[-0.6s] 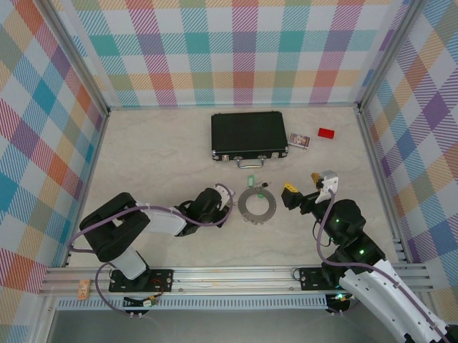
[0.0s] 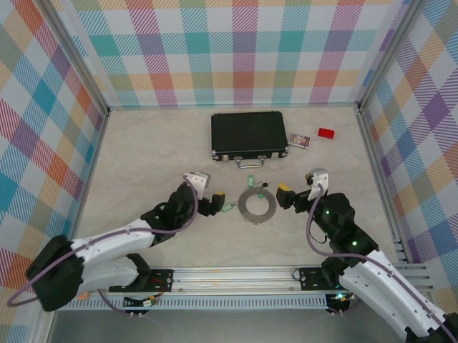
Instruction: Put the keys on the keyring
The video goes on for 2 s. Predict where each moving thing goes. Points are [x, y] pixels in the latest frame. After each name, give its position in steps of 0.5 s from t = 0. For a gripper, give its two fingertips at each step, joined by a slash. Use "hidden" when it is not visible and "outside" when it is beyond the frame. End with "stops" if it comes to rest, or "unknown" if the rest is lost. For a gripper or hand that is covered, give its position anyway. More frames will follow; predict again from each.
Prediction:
robot's left gripper: [199, 184]/[220, 192] [136, 161]/[165, 154] [131, 173]/[156, 167] [138, 175]/[162, 170] [139, 172]/[163, 167]
robot's right gripper: [280, 184]/[304, 177] [286, 171]/[313, 168] [296, 164]/[322, 162] [303, 169]/[328, 169] [303, 164]/[327, 164]

